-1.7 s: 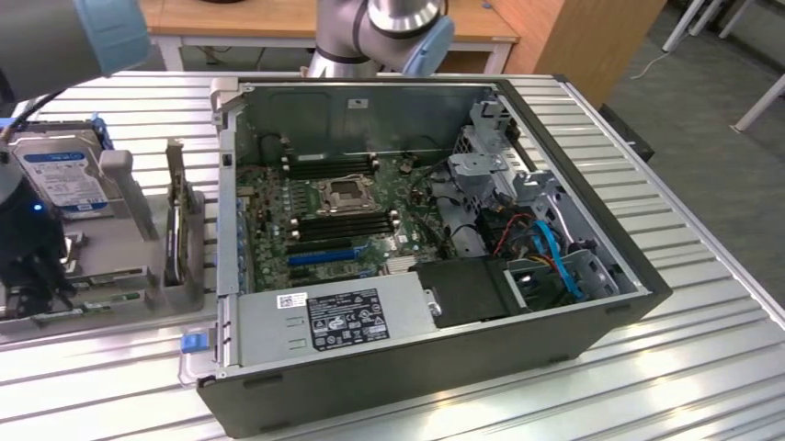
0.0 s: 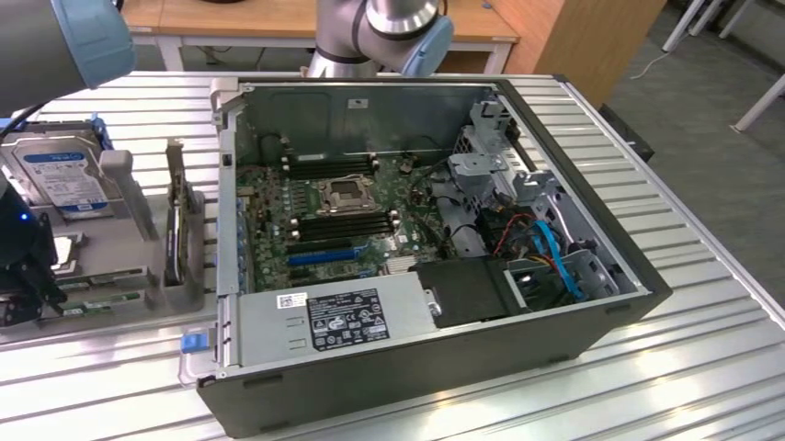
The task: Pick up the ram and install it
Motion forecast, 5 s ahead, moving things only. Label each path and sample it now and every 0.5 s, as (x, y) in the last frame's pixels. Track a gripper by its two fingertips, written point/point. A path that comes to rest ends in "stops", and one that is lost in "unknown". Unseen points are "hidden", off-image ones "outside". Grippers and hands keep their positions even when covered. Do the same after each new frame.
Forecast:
green RAM stick: (72, 307) (72, 307) (72, 307) (72, 307) (72, 307) (72, 307) (72, 306) (71, 306) (67, 303) (54, 293) (46, 282)
gripper: (55, 301)/(52, 312) (56, 300)/(52, 311) (57, 299)/(53, 310) (57, 299)/(53, 310) (57, 299)/(53, 311) (56, 300)/(53, 310) (55, 304)/(54, 306) (55, 304)/(54, 306) (49, 298)/(48, 299) (39, 287)/(38, 289) (29, 276)/(28, 278)

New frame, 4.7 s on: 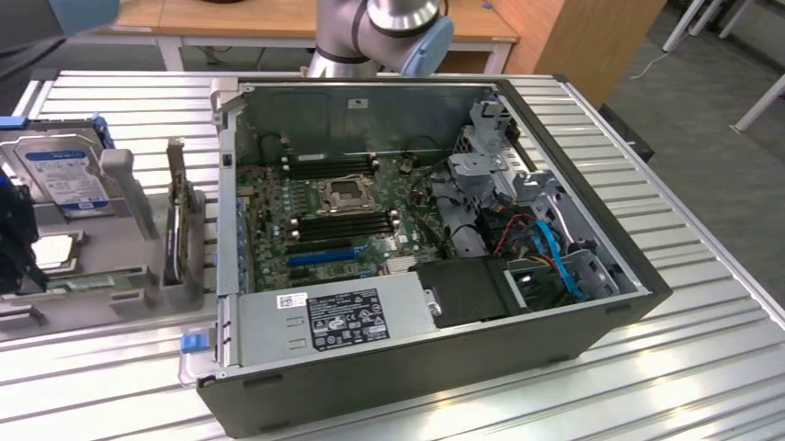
green RAM stick: (49, 289) (43, 277) (38, 266) (30, 254) (23, 242) (14, 228) (8, 212) (4, 196) (2, 190) stops
gripper: (35, 283)/(34, 285) (24, 272)/(23, 273) (12, 259)/(11, 261) outside outside outside outside outside outside outside outside

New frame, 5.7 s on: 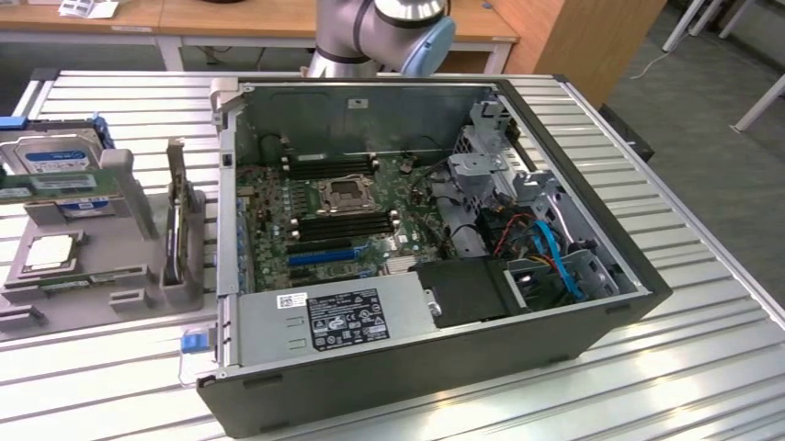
green RAM stick: (26, 187) (50, 186) (73, 185) (96, 184) (121, 182) (150, 180) (180, 178) (207, 176) (232, 174) (254, 172) (281, 171)
gripper: outside (23, 179)/(22, 181) (53, 178)/(52, 179) (81, 176)/(80, 178) (109, 175)/(108, 176) (137, 173)/(137, 175) (165, 172)/(164, 173) (191, 170)/(191, 172) (217, 169)/(217, 170) (243, 167)/(243, 169) (268, 166)/(268, 167)

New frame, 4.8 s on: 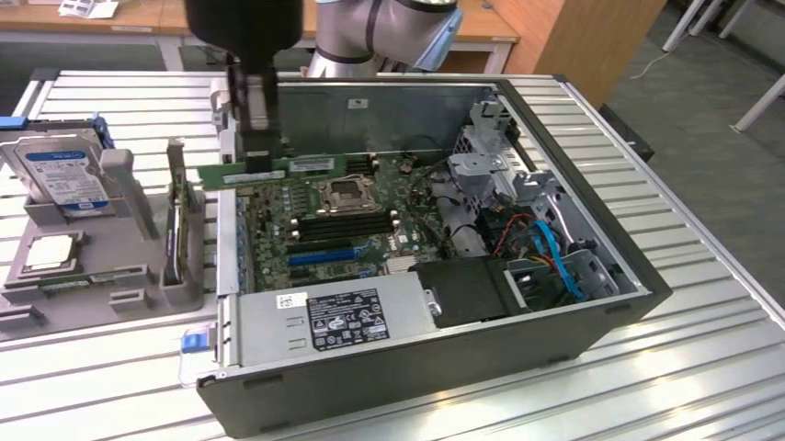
green RAM stick: (272, 172) (293, 170) (316, 168) (336, 167) (363, 165) (376, 165) (384, 164) (383, 161) (379, 154) (376, 146) (373, 139)
gripper: (258, 166)/(258, 168) (282, 165)/(283, 166) (306, 164)/(306, 165) (329, 162)/(330, 164) (352, 161)/(352, 162) (370, 160)/(370, 161) (371, 160)/(372, 161) (371, 159)/(371, 160) (368, 149)/(368, 151) (365, 140)/(365, 141) (362, 131)/(362, 132)

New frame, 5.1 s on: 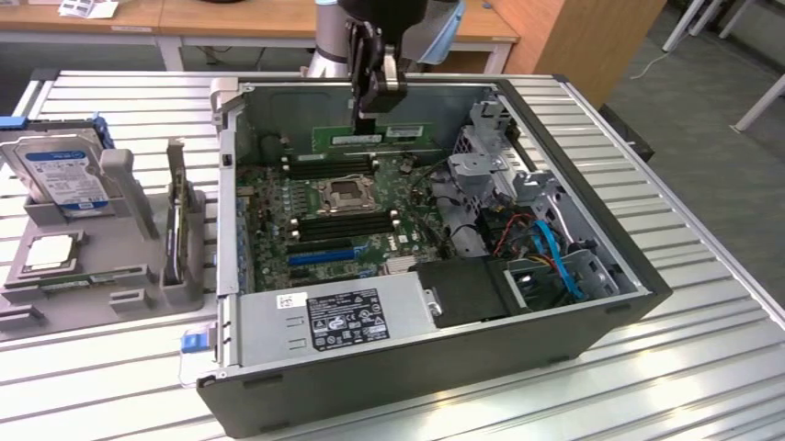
green RAM stick: (373, 137) (371, 133) (370, 129) (369, 126) (368, 123) (368, 123) (367, 126) (366, 131) (365, 137) (363, 144) (362, 150)
gripper: (361, 129)/(361, 130) (360, 126)/(360, 127) (358, 119)/(358, 120) (357, 116)/(357, 117) (357, 116)/(357, 117) (357, 116)/(357, 117) (356, 120)/(357, 121) (356, 126)/(356, 127) (355, 132)/(355, 133) (354, 138)/(354, 139) (353, 144)/(354, 145)

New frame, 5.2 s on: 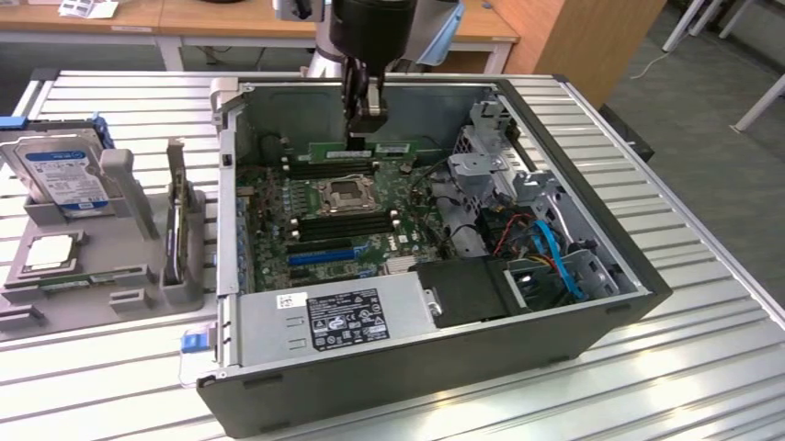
green RAM stick: (362, 152) (361, 157) (360, 162) (360, 167) (359, 169) (359, 171) (358, 174) (358, 174) (357, 177) (356, 182) (356, 186)
gripper: (353, 146)/(353, 147) (352, 152)/(353, 153) (352, 157)/(352, 158) (351, 162)/(351, 163) (350, 165)/(350, 166) (348, 168)/(349, 169) (348, 169)/(348, 170) (348, 170)/(348, 171) (348, 172)/(348, 173) (347, 178)/(347, 179) (347, 183)/(347, 184)

